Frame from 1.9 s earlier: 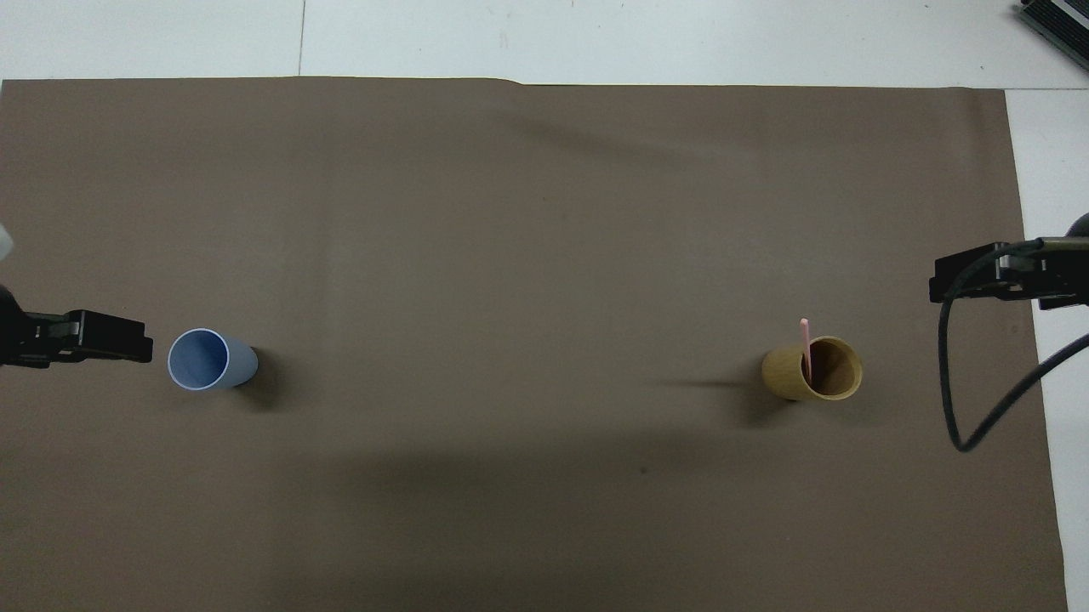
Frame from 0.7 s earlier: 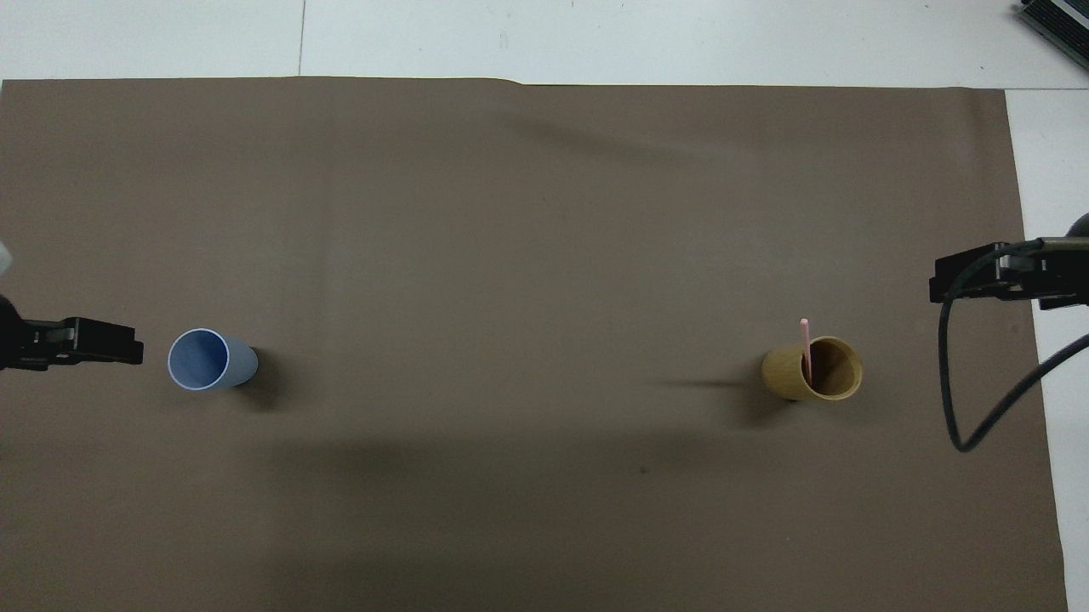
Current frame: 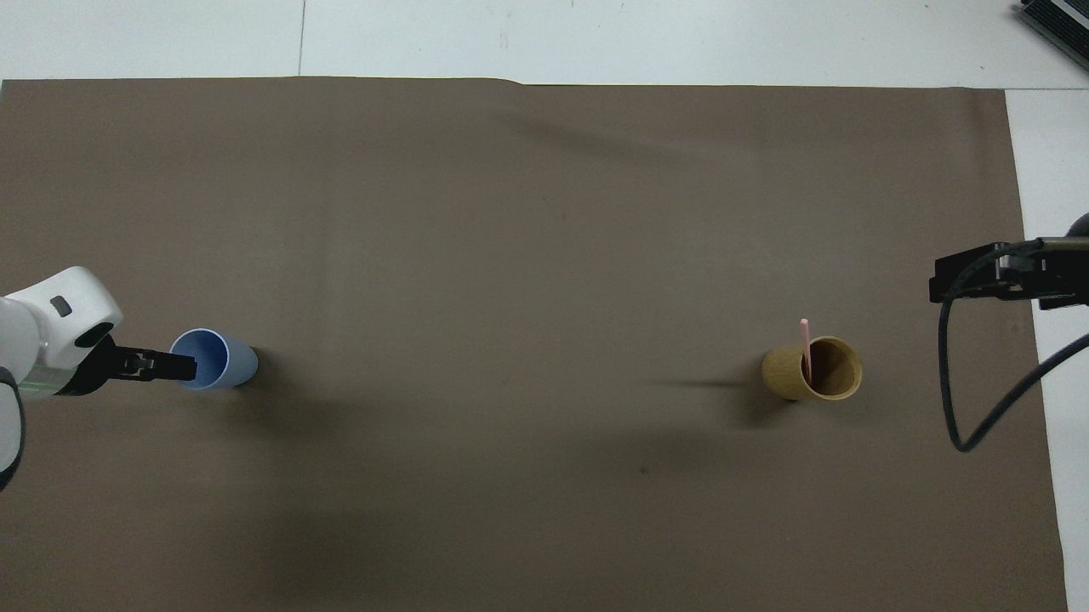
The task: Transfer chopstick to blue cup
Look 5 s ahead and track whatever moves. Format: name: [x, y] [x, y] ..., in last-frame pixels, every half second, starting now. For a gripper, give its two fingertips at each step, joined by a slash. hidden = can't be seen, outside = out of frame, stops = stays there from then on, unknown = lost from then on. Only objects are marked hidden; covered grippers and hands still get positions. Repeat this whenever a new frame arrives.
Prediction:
blue cup: [211, 360] [211, 361] [208, 368] [231, 351] [394, 341] [486, 370] [485, 366] stops
robot's left gripper: [186, 366]/[117, 363] [192, 367]/[141, 362] [170, 363]/[166, 363] [193, 346]/[189, 346] [378, 344]/[374, 344] [461, 366]/[457, 366] [458, 364]/[454, 364] [478, 360]/[434, 364] [449, 322]/[376, 332] [297, 289]/[210, 299] [180, 286]/[91, 301]

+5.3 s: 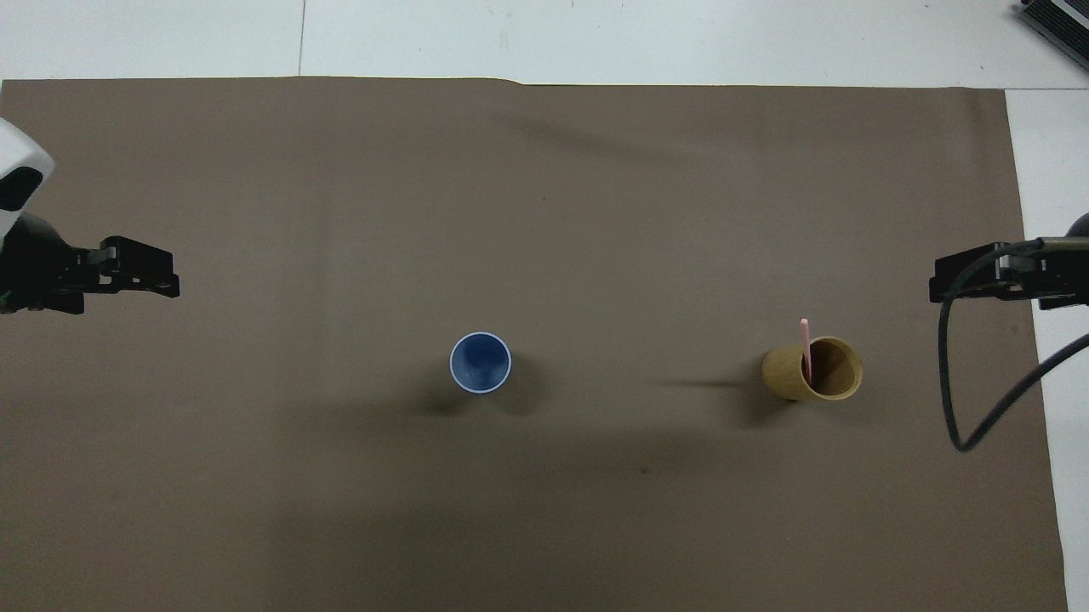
robot's left gripper: [169, 285]/[79, 302] [168, 288]/[78, 301] [140, 291]/[49, 305] [137, 289]/[44, 304] stops
robot's right gripper: [1042, 295]/[938, 288] [1042, 295]/[938, 288] [1042, 295]/[938, 288] [1042, 295]/[938, 288] [1042, 295]/[938, 288] [1042, 295]/[938, 288] [1042, 295]/[938, 288] [1042, 295]/[938, 288] [1040, 296]/[937, 290] [1048, 292]/[945, 285] [946, 286]/[858, 284]

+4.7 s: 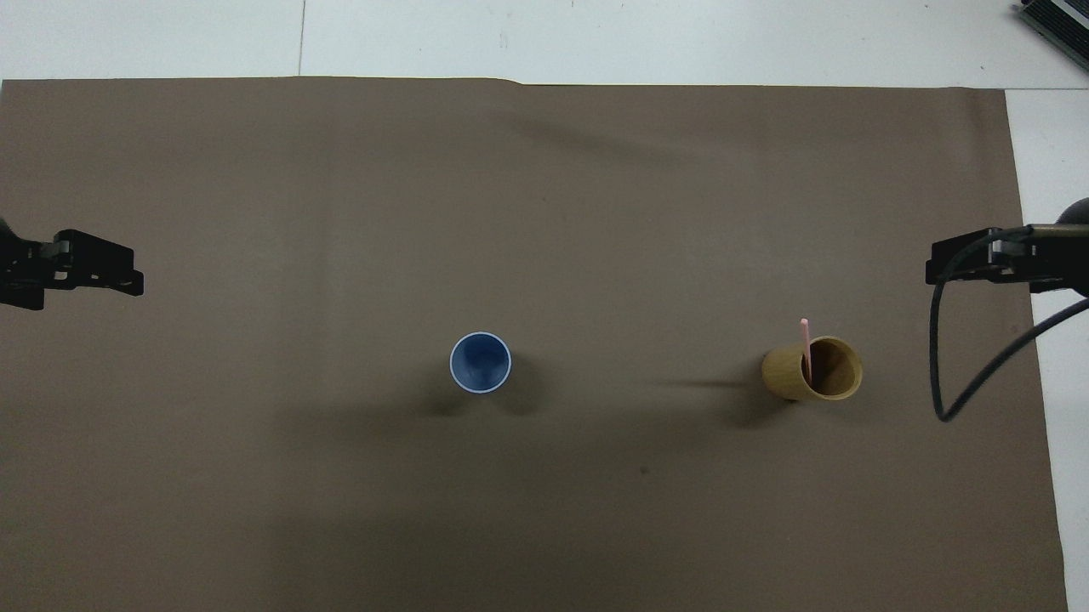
pink chopstick: [808, 355] [808, 355] [808, 356] [797, 372] [800, 368] [811, 367] [834, 374] [865, 372] [790, 364] [694, 360] hidden
tan cup: [812, 369] [812, 369] [811, 370] [792, 395] [806, 388] stops
robot's right gripper: [1030, 278]/[931, 271] [873, 292]/[794, 296] [823, 314]/[774, 321] [809, 326]/[797, 328] [811, 322]/[804, 323] [831, 319]/[823, 320] [849, 320]/[841, 321] [912, 314]/[902, 315] [841, 310]/[831, 310] [715, 321]/[705, 321] [555, 350]/[545, 351]

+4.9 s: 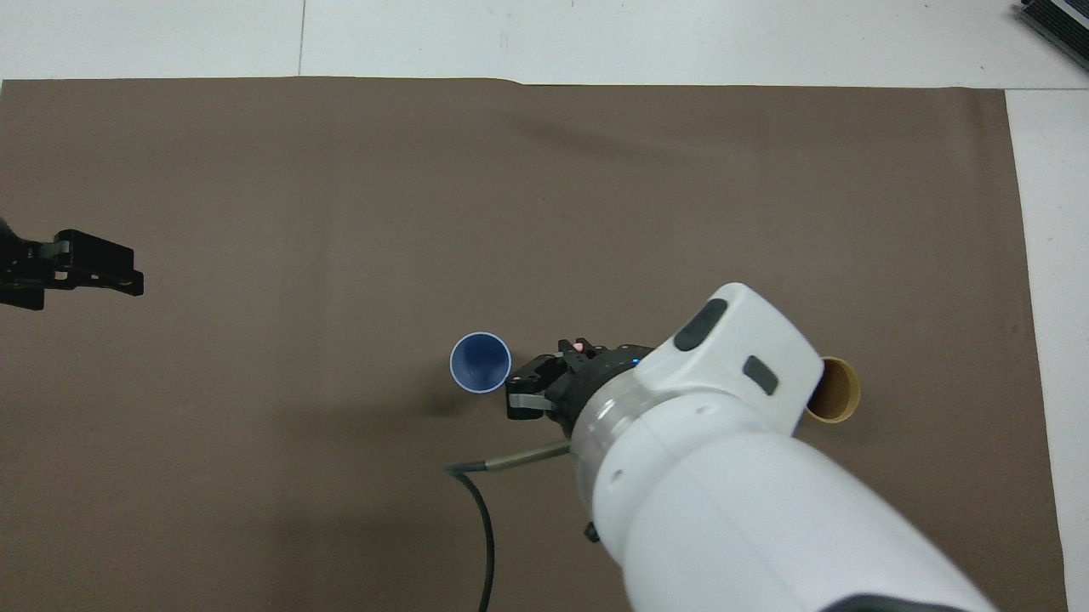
robot's right gripper: [580, 349]/[569, 351] [468, 339]/[459, 340] [468, 334]/[459, 336] [475, 341]/[467, 343] [485, 341]/[467, 346] [518, 334]/[442, 352] [607, 323]/[521, 323] [751, 313]/[660, 298] [791, 296]/[700, 282] [838, 278]/[747, 264] [921, 291]/[826, 275]

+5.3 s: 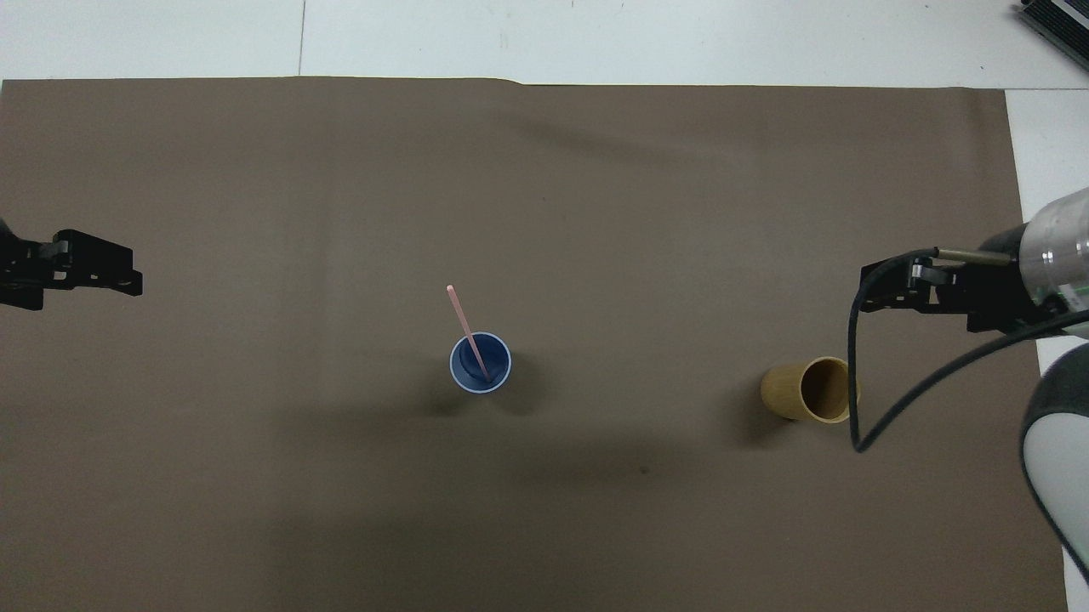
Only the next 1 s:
robot's right gripper: [968, 316]/[868, 298] [1010, 328]/[905, 310] [1006, 319]/[902, 306]

